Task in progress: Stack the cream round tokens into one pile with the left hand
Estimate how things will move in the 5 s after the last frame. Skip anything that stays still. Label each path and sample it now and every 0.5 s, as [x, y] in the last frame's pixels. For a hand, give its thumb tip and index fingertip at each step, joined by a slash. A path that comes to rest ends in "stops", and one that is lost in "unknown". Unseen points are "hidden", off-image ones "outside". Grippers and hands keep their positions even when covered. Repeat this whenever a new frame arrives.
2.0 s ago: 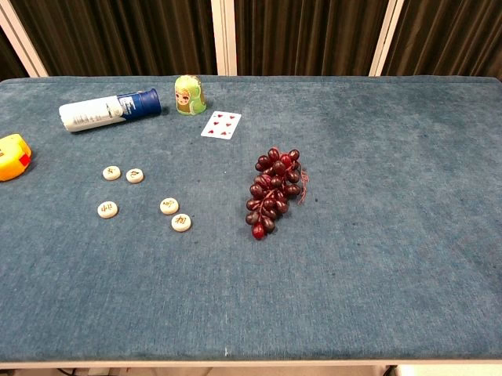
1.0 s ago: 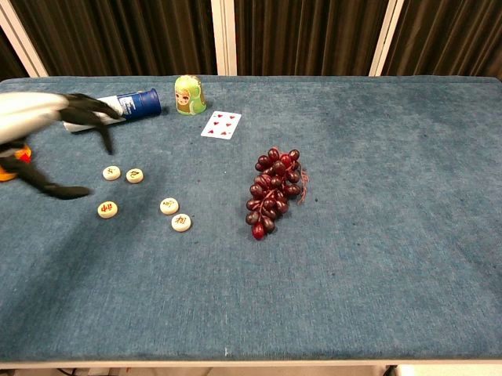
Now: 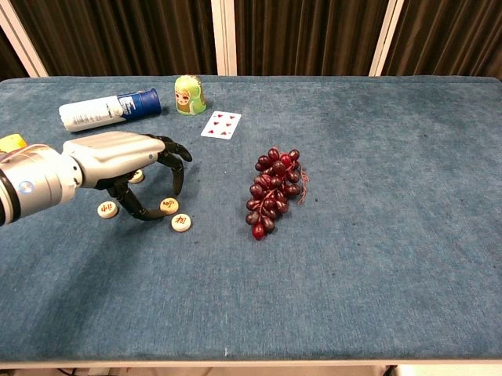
cream round token with red character: [169, 206] [168, 205] [165, 209] [177, 217] stops
cream round token with red character: [107, 209] [107, 209] [107, 209] [107, 209] [107, 209] [107, 209] [107, 209] [107, 209] [107, 209] [107, 207] [127, 201]
left robot hand: [164, 213]/[177, 193] [164, 213]/[172, 197] [161, 218]/[170, 201] [174, 227]/[181, 210] [176, 228]/[183, 209] [175, 230]/[187, 207] [161, 212]/[175, 186] [118, 209]/[129, 185] [109, 216]/[120, 194] [104, 214]/[112, 196] [124, 208]/[130, 193]

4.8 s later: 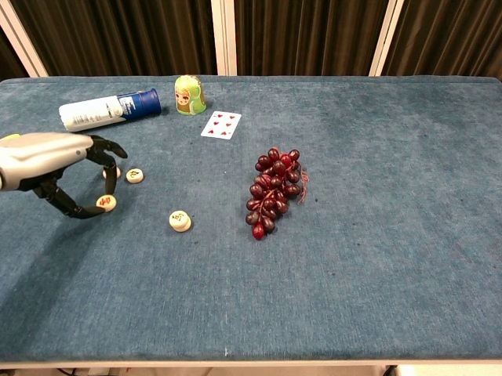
cream round token with red character: [106, 204] [158, 198] [181, 210] [179, 213] stops
cream round token with dark character: [135, 175] [135, 175] hidden hidden hidden hidden [135, 175] [135, 175] [135, 175] [135, 175] [147, 180]
left robot hand: [104, 209]/[109, 195] [154, 205]/[161, 190] [178, 219]/[185, 201] [175, 221]/[183, 204] [174, 222]/[181, 204] [174, 222]/[182, 204] [170, 198]/[177, 180] [153, 176]/[159, 159] [136, 178]/[140, 162] [132, 180]/[137, 167] [144, 185]/[150, 172]

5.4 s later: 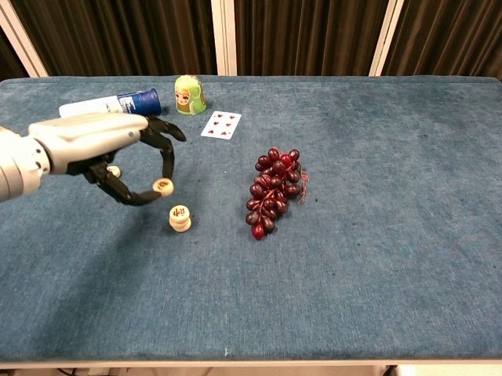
cream round token with dark character: [163, 187] [182, 202] [182, 206] stops
cream round token with dark character: [111, 173] hidden hidden hidden hidden [111, 173] [111, 173] [111, 172] [115, 168] [149, 183] [179, 199]
left robot hand: [159, 193]/[166, 179] [179, 210]/[186, 194] [179, 215]/[186, 198] [175, 216]/[183, 199] [164, 199]/[173, 181] [131, 175]/[139, 157] [107, 179]/[113, 162] [109, 180]/[112, 164] [112, 175]/[113, 161] [145, 190]/[149, 174] [174, 207]/[180, 190]

